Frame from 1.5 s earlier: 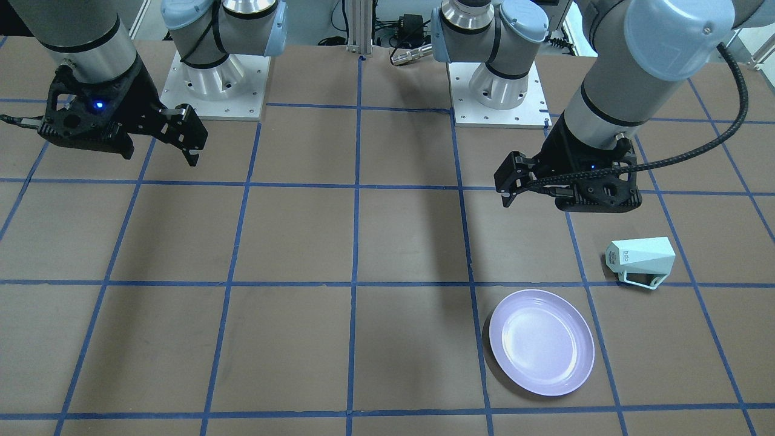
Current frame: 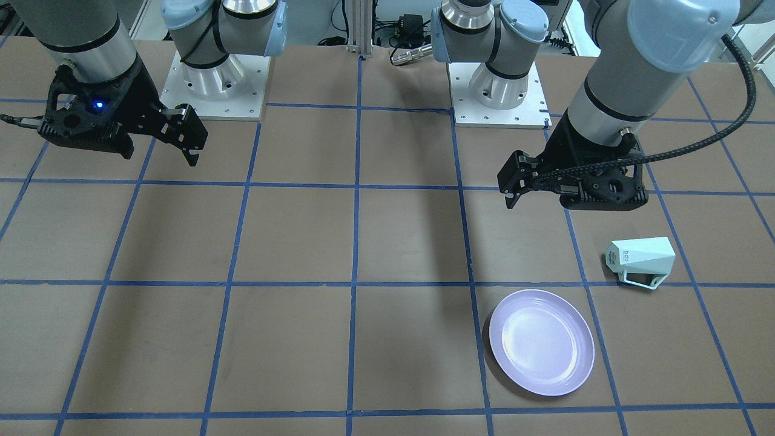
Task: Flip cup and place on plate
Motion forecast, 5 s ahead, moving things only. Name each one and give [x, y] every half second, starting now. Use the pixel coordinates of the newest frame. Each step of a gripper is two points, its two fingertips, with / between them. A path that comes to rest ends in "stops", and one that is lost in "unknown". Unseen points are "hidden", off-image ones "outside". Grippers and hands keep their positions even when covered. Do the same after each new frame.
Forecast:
robot's left gripper: [566, 205]/[510, 205] [567, 206]/[510, 206] [604, 212]/[549, 216] [671, 207]/[622, 218] [723, 203]/[678, 207] [717, 211]/[681, 209] [702, 231]/[672, 226] [691, 245]/[663, 238] [680, 257]/[654, 248] [665, 263]/[643, 255] [652, 262]/[634, 256]

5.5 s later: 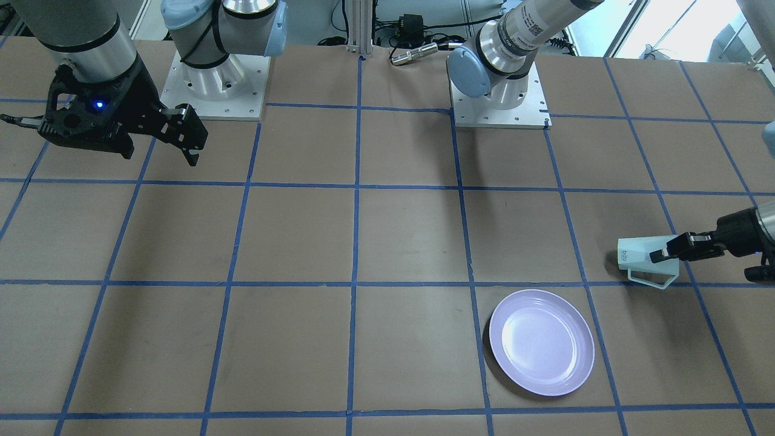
mint green faceted cup: [649, 258] [674, 260] [695, 265] [657, 304] [621, 331] [586, 340] [558, 347] [557, 343] stops
robot's left gripper: [656, 260]/[650, 258] [669, 258]/[667, 258] [695, 263]/[693, 263] [659, 295]/[656, 294] [603, 319]/[599, 318] [558, 333]/[555, 332] [546, 331]/[543, 330] [543, 328]/[540, 326] [568, 324]/[528, 310] [599, 301]/[543, 290] [619, 261]/[558, 261]

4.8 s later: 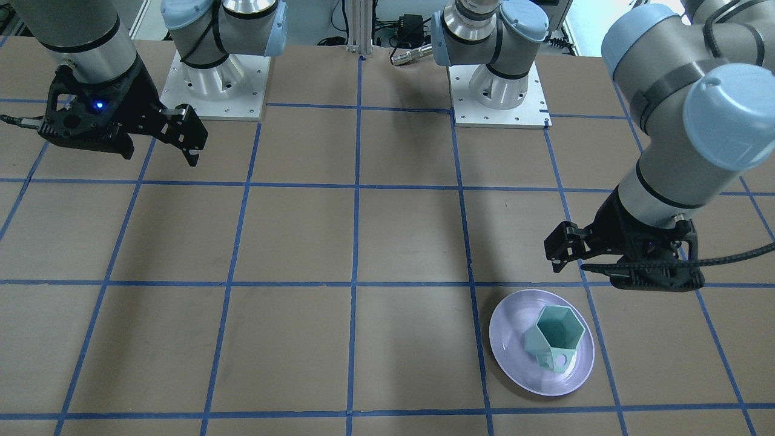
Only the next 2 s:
robot's left gripper: [615, 271]/[556, 269] [611, 245]/[552, 251] [574, 229]/[514, 234] [571, 214]/[512, 218] [573, 211]/[515, 216]

